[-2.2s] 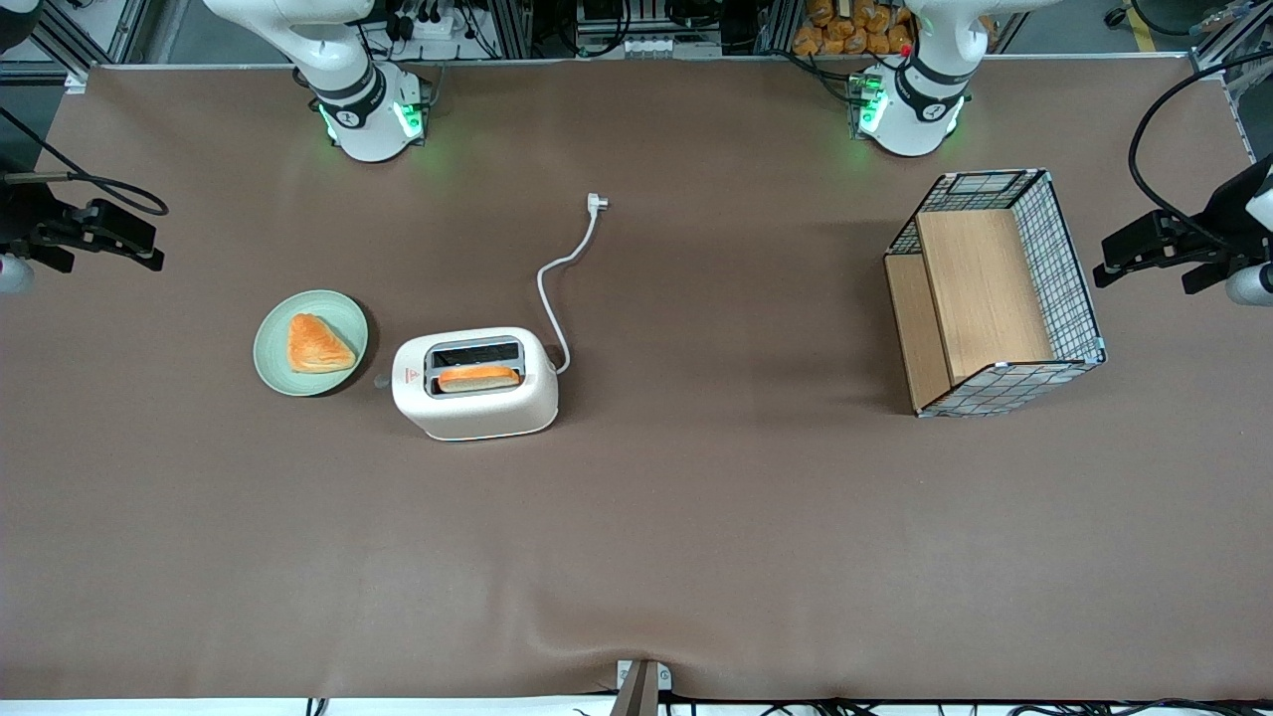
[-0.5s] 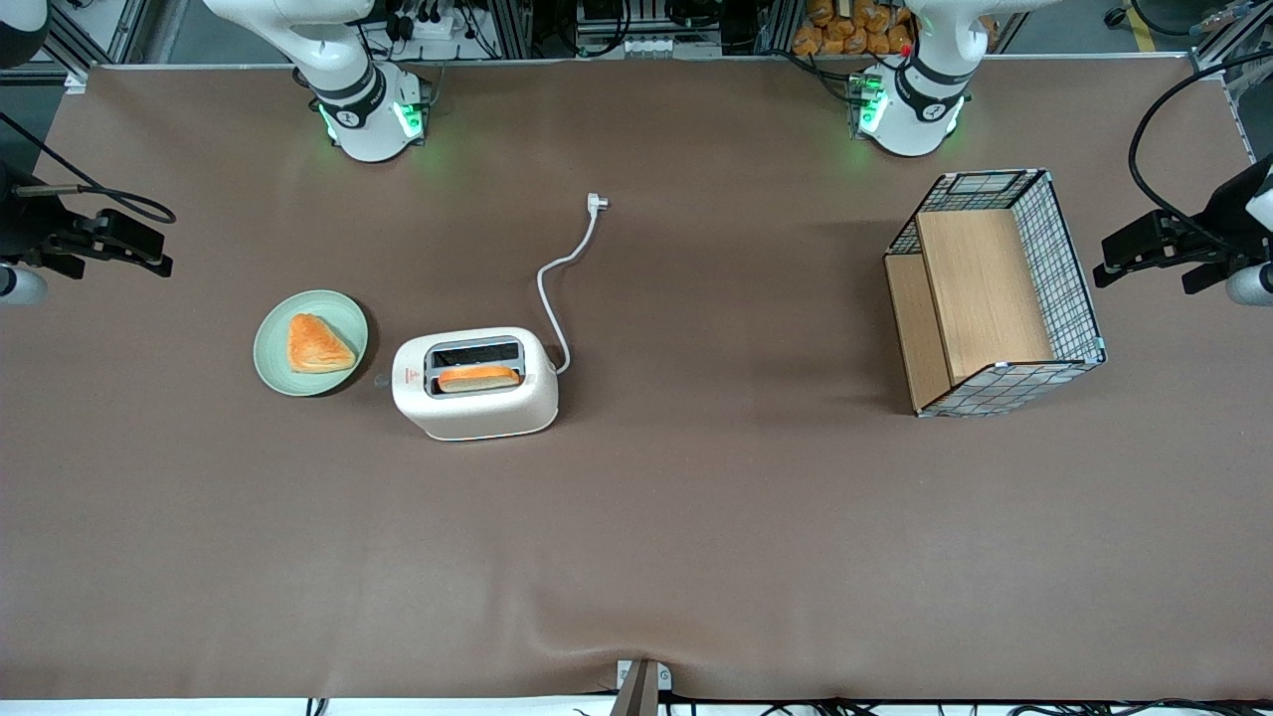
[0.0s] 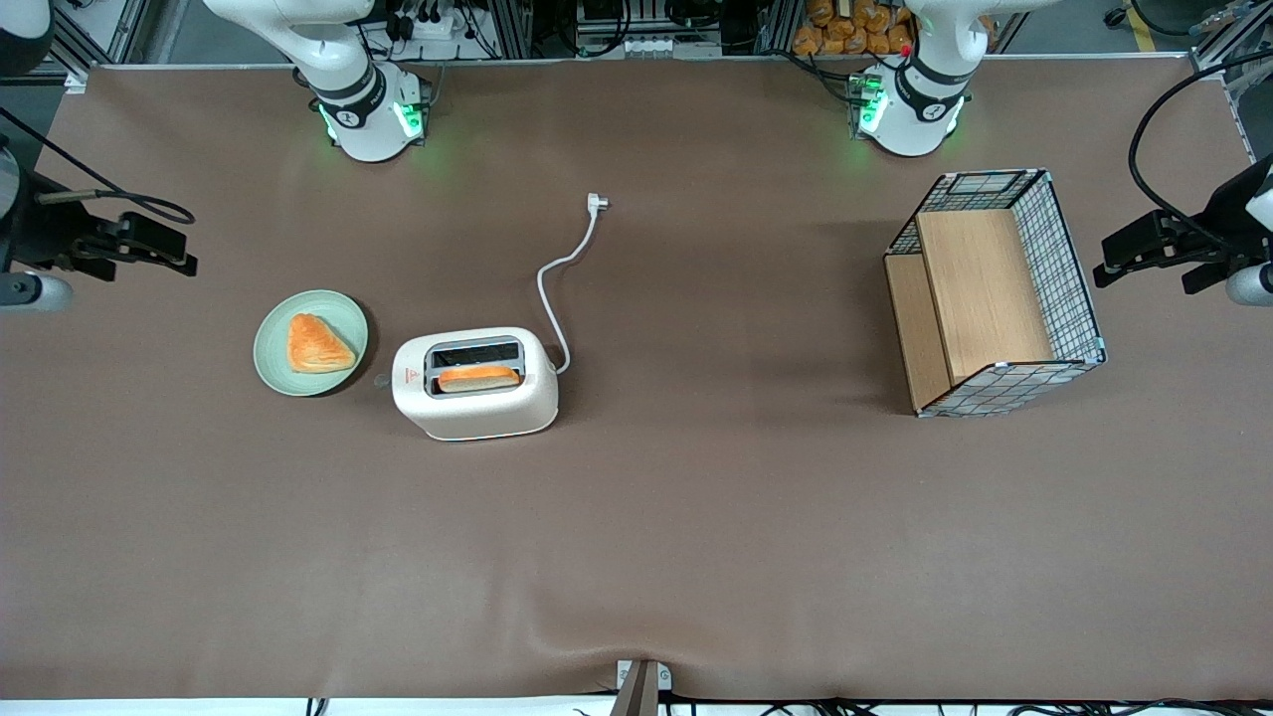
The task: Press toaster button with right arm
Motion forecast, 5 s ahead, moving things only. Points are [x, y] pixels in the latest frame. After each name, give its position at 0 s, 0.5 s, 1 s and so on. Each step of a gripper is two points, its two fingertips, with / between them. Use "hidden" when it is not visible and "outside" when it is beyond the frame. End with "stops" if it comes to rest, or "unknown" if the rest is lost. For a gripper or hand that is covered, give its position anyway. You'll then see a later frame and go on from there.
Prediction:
gripper: [117, 273]/[192, 268] [198, 307]/[235, 304] [282, 343]/[283, 343] [338, 371]/[339, 370] [366, 377]/[366, 377] [375, 377]/[375, 377] [378, 376]/[378, 376] [381, 377]/[381, 377] stops

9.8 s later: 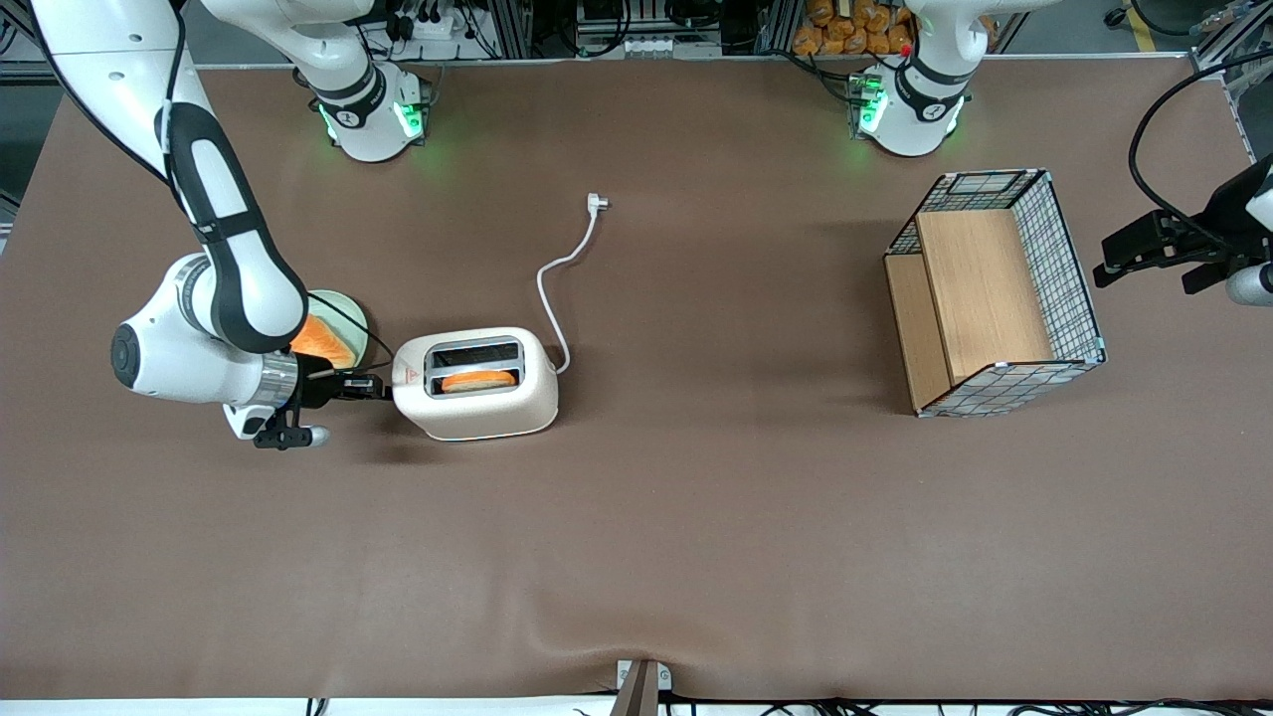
gripper: [393, 393]/[393, 393] [384, 400]/[385, 400] [369, 407]/[371, 406] [339, 412]/[370, 405] [259, 424]/[312, 403] [181, 413]/[246, 391] [103, 307]/[182, 303] [95, 243]/[178, 243] stops

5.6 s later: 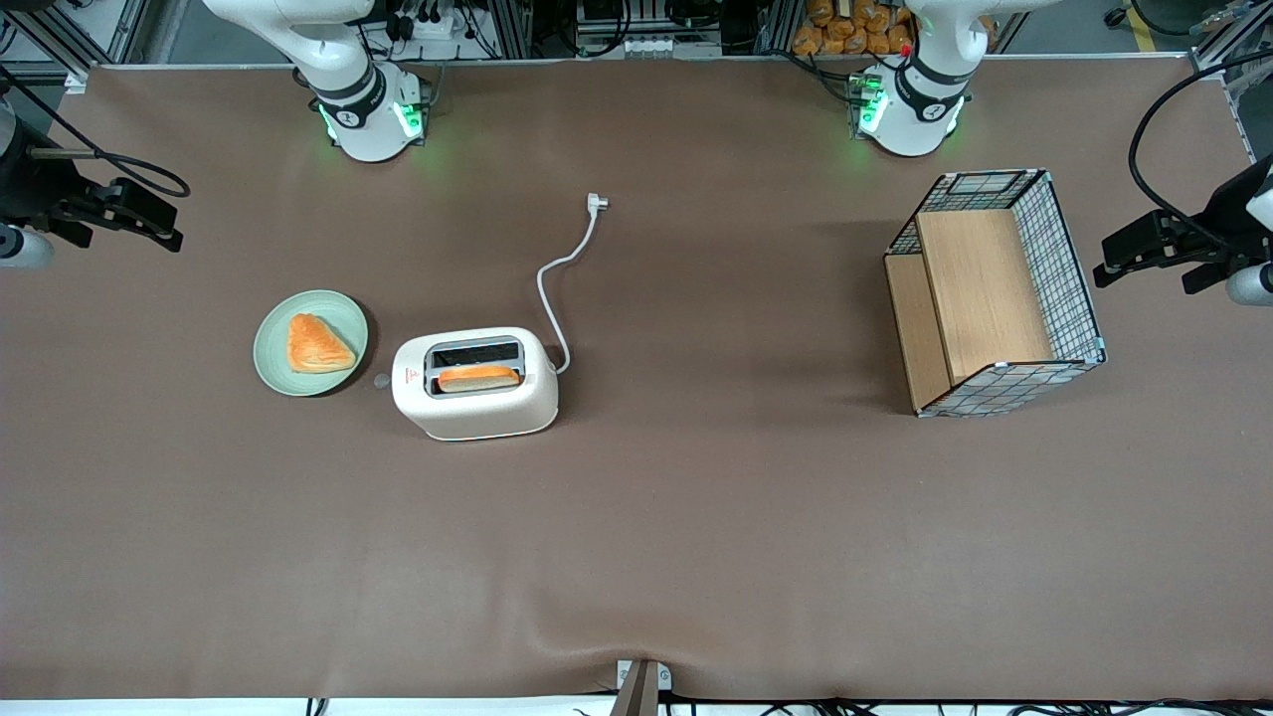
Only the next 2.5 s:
gripper: [95, 241]/[177, 244] [95, 242]/[177, 244] [71, 243]/[153, 249] [53, 243]/[134, 250] stops

